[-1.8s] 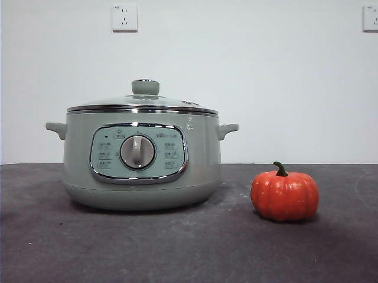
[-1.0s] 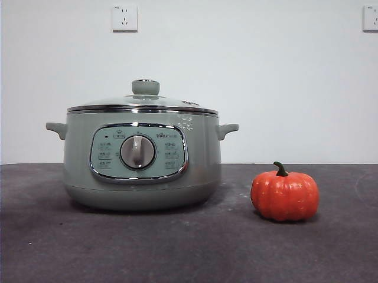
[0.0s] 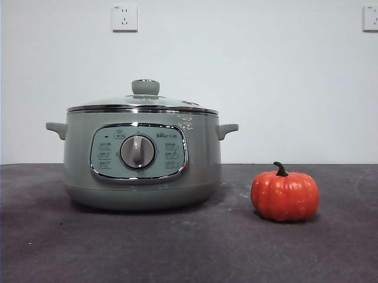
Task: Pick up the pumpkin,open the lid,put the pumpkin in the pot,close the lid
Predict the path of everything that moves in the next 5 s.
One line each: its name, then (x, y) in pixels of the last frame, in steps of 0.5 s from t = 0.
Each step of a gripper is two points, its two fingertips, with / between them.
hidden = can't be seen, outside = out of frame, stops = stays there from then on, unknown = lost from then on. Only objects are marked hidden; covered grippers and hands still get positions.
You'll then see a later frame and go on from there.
orange pumpkin: (285, 195) (285, 195) (285, 195) (286, 143) (310, 55) (332, 3) (334, 4) (334, 4) (319, 9) (243, 35) (181, 55)
glass pot lid with knob: (142, 100) (142, 100) (142, 100) (142, 100) (142, 100) (142, 100) (142, 100) (141, 96) (125, 68) (80, 0) hidden
left gripper: outside outside outside outside outside (119, 71)/(153, 56) (132, 94)/(161, 89) (134, 87)/(157, 85) (131, 78)/(154, 75) outside outside
right gripper: outside (255, 163)/(307, 165) (256, 187)/(311, 184) (259, 148)/(315, 144) outside outside outside outside outside (218, 28)/(267, 45) (146, 91)/(189, 100)

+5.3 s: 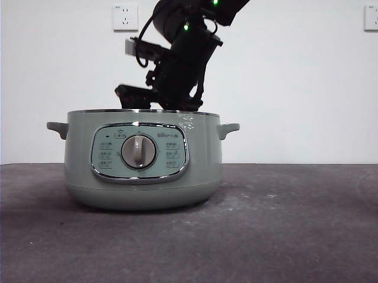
glass pot lid with knob: hidden hidden (83, 1) (107, 30) (134, 79) (139, 93) (143, 94) (144, 95) (147, 99) stops
left gripper: outside outside outside (108, 29)/(138, 27) (127, 66)/(151, 62) (133, 83)/(156, 81) (137, 85)/(160, 83) (137, 85)/(160, 83) (139, 91)/(162, 88) stops
right gripper: (131, 139)/(174, 144) (123, 144)/(177, 151) outside outside outside outside outside outside outside outside outside

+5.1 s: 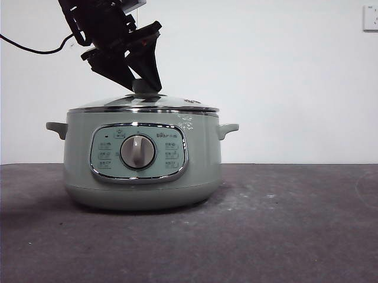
left gripper: (137, 93)/(160, 90) (121, 80)/(153, 76) outside outside outside outside outside outside outside outside outside

